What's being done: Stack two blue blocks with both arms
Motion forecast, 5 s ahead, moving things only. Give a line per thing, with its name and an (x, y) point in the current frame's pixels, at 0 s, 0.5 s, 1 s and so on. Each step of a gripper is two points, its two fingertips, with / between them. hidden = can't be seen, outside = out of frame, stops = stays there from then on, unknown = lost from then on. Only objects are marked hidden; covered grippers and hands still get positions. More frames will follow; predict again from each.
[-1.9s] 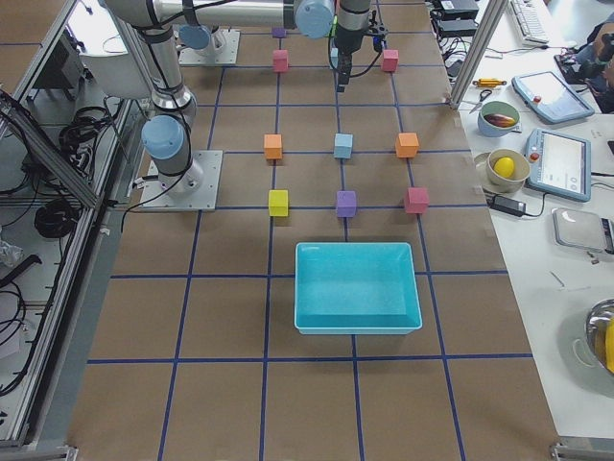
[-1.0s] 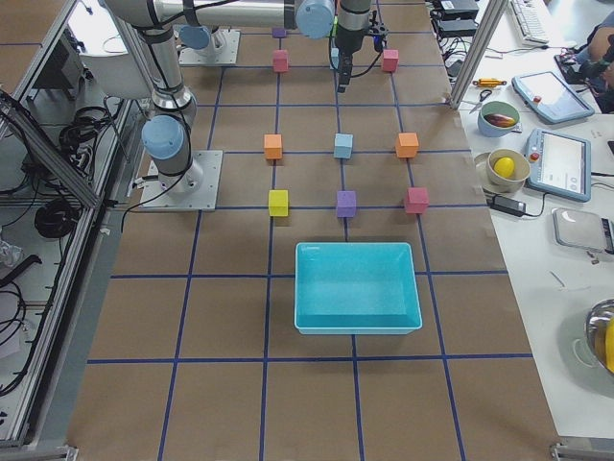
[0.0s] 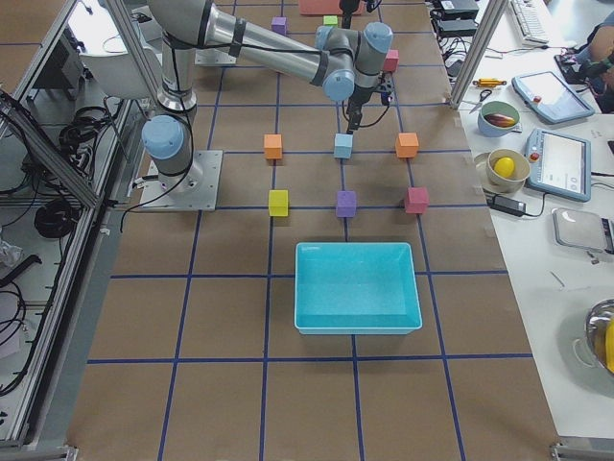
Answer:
light blue block: (342, 146) (342, 146) (342, 145) (342, 143) (349, 131) (373, 109) (380, 103) (383, 101) (387, 100) stops
light blue block: hidden hidden hidden (337, 59) (337, 58) hidden hidden (360, 42) (364, 39) stops
robot's left gripper: (343, 31)/(343, 43) (340, 44)/(339, 56) (339, 48)/(338, 60) (338, 50)/(337, 62) (337, 54)/(337, 64) (339, 56)/(338, 62) (347, 50)/(347, 56) (356, 41)/(357, 47) (363, 34)/(363, 40) (366, 32)/(367, 38) (368, 33)/(369, 38)
robot's right gripper: (349, 115)/(350, 133) (345, 129)/(345, 147) (346, 137)/(346, 155) (347, 140)/(347, 153) (354, 125)/(353, 136) (378, 102)/(379, 113) (388, 95)/(391, 105) (386, 96)/(389, 105) (389, 96)/(392, 106) (391, 96)/(393, 106) (391, 86)/(394, 103)

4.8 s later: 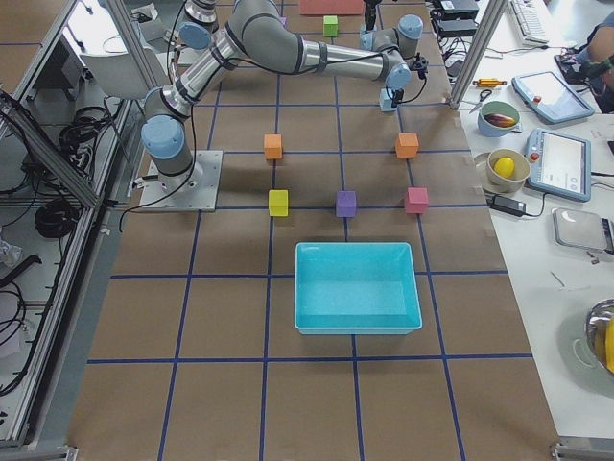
light blue block: (368, 37) hidden hidden (393, 73) (392, 80) (392, 84) stops
robot's left gripper: (366, 33)/(367, 38) (372, 35)/(373, 40) (382, 48)/(385, 54) (390, 68)/(394, 74) (390, 76)/(394, 83) (390, 79)/(394, 86) (390, 83)/(394, 89) (388, 79)/(395, 91) (387, 57)/(393, 68) (364, 19)/(363, 31) outside/(329, 7)
robot's right gripper: (391, 89)/(394, 106) (394, 81)/(395, 99) (379, 82)/(381, 101) (343, 80)/(345, 98) (333, 71)/(334, 91) (326, 70)/(327, 90) stops

